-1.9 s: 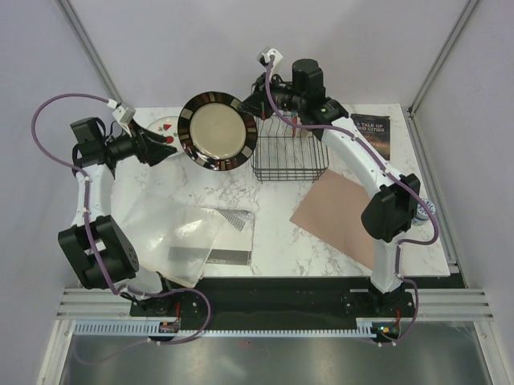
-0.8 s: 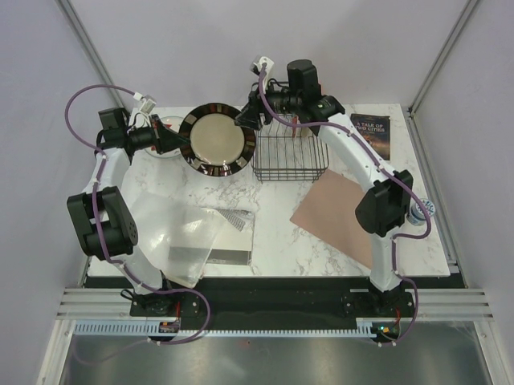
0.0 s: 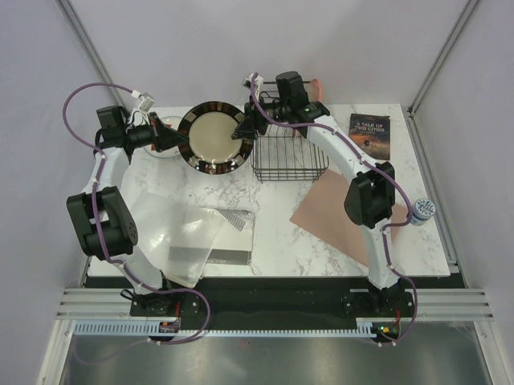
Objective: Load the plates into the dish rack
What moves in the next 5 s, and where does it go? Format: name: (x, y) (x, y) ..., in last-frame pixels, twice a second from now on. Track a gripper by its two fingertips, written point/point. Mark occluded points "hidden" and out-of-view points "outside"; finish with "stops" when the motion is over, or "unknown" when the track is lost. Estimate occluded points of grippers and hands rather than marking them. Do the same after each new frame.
dark-rimmed cream plate: (216, 137) (215, 138) (216, 137) (215, 135) (218, 138) (220, 143) (244, 113) (260, 86) (281, 86) (287, 98) (285, 107)
robot's left gripper: (189, 138)/(189, 138) (189, 138)/(189, 138) (189, 136)/(189, 136) (188, 130)/(188, 130) (192, 131)/(192, 131) (192, 130)/(193, 131) (164, 111)/(179, 119) (159, 138)/(181, 143) (160, 146)/(182, 151) (161, 148)/(183, 154) (159, 154)/(181, 157)
robot's right gripper: (233, 137)/(236, 131) (237, 118)/(239, 114) (249, 115)/(251, 111) (237, 125)/(237, 122) (234, 125)/(234, 122) (235, 123)/(235, 123) (255, 113)/(255, 113) (278, 79)/(278, 79) (288, 83)/(288, 83) (290, 90)/(290, 90) (287, 100)/(292, 99)

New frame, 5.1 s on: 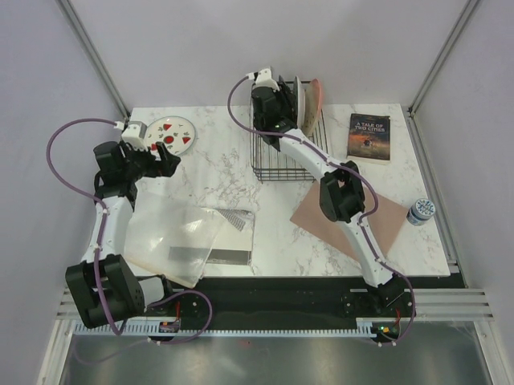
white watermelon-pattern plate: (169, 136) (169, 136) (169, 136) (170, 140) (176, 165) (179, 178) (178, 178) (178, 178) (178, 178) (176, 177) (174, 177)
robot's left gripper: (156, 156)/(179, 158) (155, 147)/(173, 152) (174, 149)/(177, 151) (176, 154)/(176, 154) (179, 183)/(179, 183) (158, 175)/(172, 176) (147, 181)/(160, 176) (147, 183)/(158, 178) (155, 183)/(156, 182) (149, 173)/(149, 173) (148, 171)/(148, 171)
robot's right gripper: (284, 97)/(293, 95) (246, 96)/(267, 86) (247, 122)/(247, 122) (229, 135)/(241, 124) (205, 153)/(218, 144) (189, 164)/(202, 156) (191, 167)/(204, 161) (196, 172)/(208, 167) (194, 175)/(206, 171) (192, 176)/(204, 172) (193, 181)/(203, 175)

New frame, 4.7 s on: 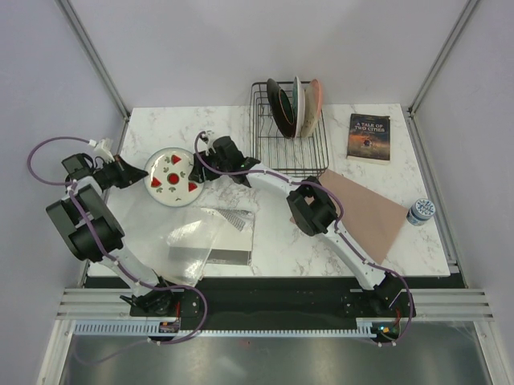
dark-rimmed cream plate: (282, 107) (282, 107) (283, 107) (284, 107) (284, 107) (285, 107) (290, 106) (294, 105) stops
white watermelon-pattern plate: (173, 177) (175, 177) (176, 177) (186, 144) (229, 89) (261, 82) (277, 88) (280, 101) (282, 107) hidden (287, 108)
robot's left gripper: (147, 172)/(147, 172) (147, 167)/(147, 167) (147, 168)/(150, 169) (132, 161)/(150, 166) (121, 148)/(145, 157) (124, 149)/(148, 156) (129, 153)/(152, 159) (131, 154)/(153, 161) (135, 156)/(156, 162) (137, 156)/(159, 162) (136, 154)/(161, 160)
robot's right gripper: (190, 179)/(201, 175) (192, 176)/(197, 171) (192, 166)/(193, 166) (193, 145)/(194, 144) (241, 79)/(243, 78) (272, 76)/(274, 76) (283, 81)/(285, 80) (286, 92)/(287, 92) (282, 104)/(287, 102) (278, 84)/(290, 81) (296, 69)/(323, 66)

